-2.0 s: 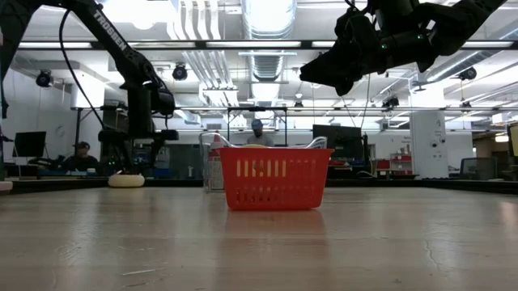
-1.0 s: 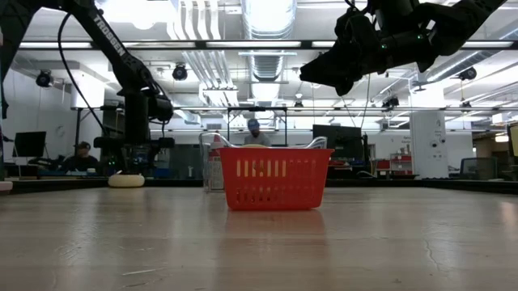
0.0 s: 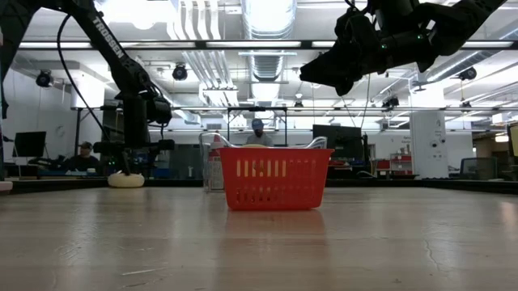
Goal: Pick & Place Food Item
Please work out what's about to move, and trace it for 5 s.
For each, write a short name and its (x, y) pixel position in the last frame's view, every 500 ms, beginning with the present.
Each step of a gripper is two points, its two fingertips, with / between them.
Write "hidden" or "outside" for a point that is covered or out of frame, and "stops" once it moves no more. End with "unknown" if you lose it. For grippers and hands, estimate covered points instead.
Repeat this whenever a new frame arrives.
tan bagel: (126, 180) (127, 179) (129, 175) (132, 170) (141, 158) (170, 125) (199, 92) (216, 77) (230, 65) (260, 39) (258, 49)
robot's left gripper: (130, 181)/(148, 179) (132, 181)/(146, 180) (134, 181)/(143, 180) (136, 179)/(143, 179) (146, 157)/(153, 156) (189, 113)/(194, 110) (210, 84)/(213, 79) (209, 63)/(213, 56) (234, 57)/(237, 48) (265, 31)/(272, 22) (256, 29)/(264, 19)

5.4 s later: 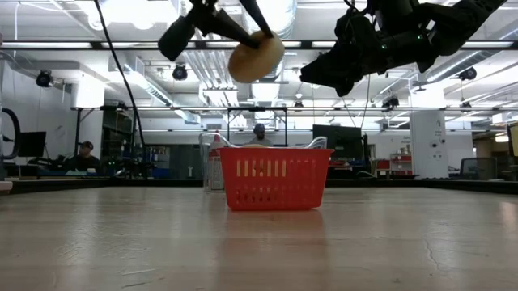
tan bagel: (256, 57) (256, 94) (256, 131) (258, 146) (258, 148) (260, 151) (262, 158) (263, 169) stops
robot's left gripper: (264, 46)/(273, 36) (268, 99)/(279, 91) (264, 138)/(276, 131) (271, 145)/(283, 139) (269, 149)/(281, 143) (271, 147)/(288, 137) (269, 157)/(289, 147) (264, 160)/(301, 140) (264, 157)/(301, 137) (267, 79)/(296, 56) (213, 53)/(237, 30)

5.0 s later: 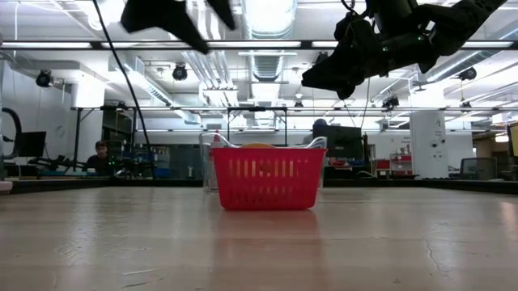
robot's left gripper: (213, 53)/(237, 30) (83, 36)/(81, 6) outside outside outside outside outside outside stops

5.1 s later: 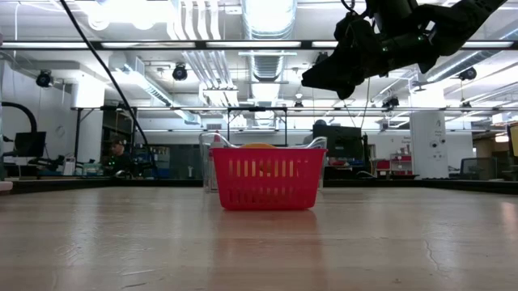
pink frosted donut: hidden hidden hidden hidden (242, 74) (253, 96) (255, 103) (259, 115) (263, 133) (255, 141) (254, 142)
red plastic basket: (268, 178) (268, 178) (268, 178) (268, 178) (268, 178) (268, 178) (268, 178) (267, 178) (263, 178) (251, 178) (250, 178)
robot's left gripper: outside outside (45, 28)/outside (191, 88)/(195, 79) (242, 63)/(246, 54) (256, 102)/(259, 98) (258, 103)/(262, 99) (266, 118)/(269, 116) (269, 135)/(273, 135) (258, 149)/(262, 151) (258, 146)/(262, 148)

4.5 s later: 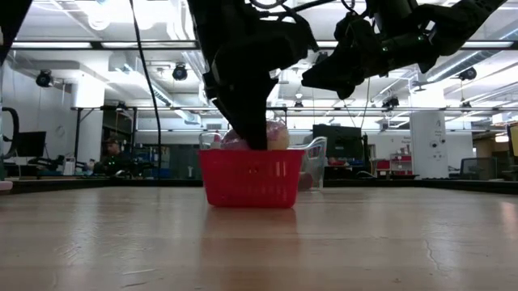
pink frosted donut: (255, 141) (254, 142) (250, 146) (248, 147) stops
red plastic basket: (251, 178) (250, 178) (244, 178) (242, 178) stops
robot's left gripper: (258, 149)/(262, 151) (258, 146)/(262, 148) (254, 154)/(258, 155) (251, 160)/(255, 161) (250, 161)/(256, 163) (251, 161)/(258, 163) (246, 150)/(253, 150) (243, 120)/(249, 116) (257, 51)/(267, 44) (276, 15)/(284, 6) (307, 18)/(311, 15)

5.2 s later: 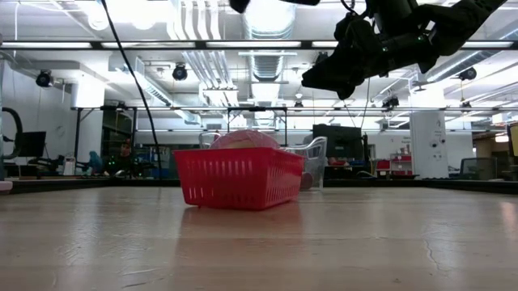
robot's left gripper: outside outside outside outside (155, 15)/(155, 15) (131, 20)/(131, 19) (121, 20)/(121, 20) (110, 12)/(110, 12) stops
robot's right gripper: (302, 78)/(301, 83) (302, 77)/(301, 83) (302, 77)/(301, 83) (302, 78)/(301, 83) (302, 77)/(301, 83) (302, 77)/(301, 83) (302, 77)/(301, 83) (302, 77)/(301, 83) (302, 77)/(301, 83) (316, 73)/(312, 83) (362, 85)/(354, 94)

